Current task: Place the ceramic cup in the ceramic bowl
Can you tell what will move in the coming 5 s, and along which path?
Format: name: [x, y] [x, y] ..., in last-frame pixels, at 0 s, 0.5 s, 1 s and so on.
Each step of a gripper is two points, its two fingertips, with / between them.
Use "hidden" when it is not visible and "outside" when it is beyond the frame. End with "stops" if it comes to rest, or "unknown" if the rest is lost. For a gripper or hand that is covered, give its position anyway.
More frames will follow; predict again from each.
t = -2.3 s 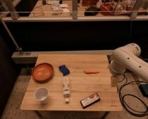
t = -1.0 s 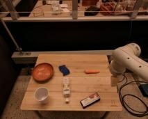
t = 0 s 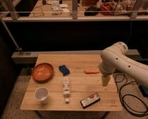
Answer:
robot's right gripper: [105, 85]/[99, 69] [96, 85]/[91, 68] [89, 85]/[84, 68] [82, 85]/[75, 69] [77, 85]/[69, 69] [73, 86]/[63, 71] [68, 86]/[57, 71] [63, 86]/[52, 72] [62, 88]/[49, 74] [60, 89]/[47, 76] [59, 90]/[46, 78]

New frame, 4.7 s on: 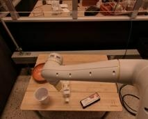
robot's right gripper: [59, 89]/[47, 77] [58, 91]/[45, 79] [56, 92]/[43, 80] [55, 93]/[42, 82] [54, 94]/[41, 83] [54, 94]/[40, 84] [53, 95]/[39, 85] [52, 97]/[38, 87] [52, 99]/[38, 89] [49, 98]/[40, 93] [46, 97]/[43, 95]

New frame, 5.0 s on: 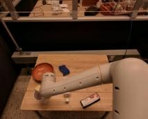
white ceramic cup: [42, 96] [41, 96] [41, 97] [40, 96] [40, 96] [39, 95] [37, 94] [36, 91] [35, 90] [33, 89] [33, 89]
robot's right gripper: [46, 97]/[43, 95] [46, 97]/[43, 96] [46, 98]/[43, 96] [46, 99]/[42, 97] [44, 98]/[43, 97] [43, 96]/[42, 95] [42, 93]/[40, 93] [40, 91]/[38, 90] [39, 89]/[38, 88] [39, 89]/[35, 87] [38, 88]/[36, 87]

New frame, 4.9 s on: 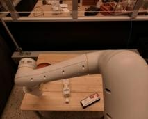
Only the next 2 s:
white ceramic cup: [33, 89] [34, 88] [35, 85] [35, 82] [34, 81]
robot's right gripper: [38, 88]/[35, 87] [42, 87]/[35, 84] [41, 83]/[38, 82] [41, 80]/[38, 79] [39, 78]/[37, 77]

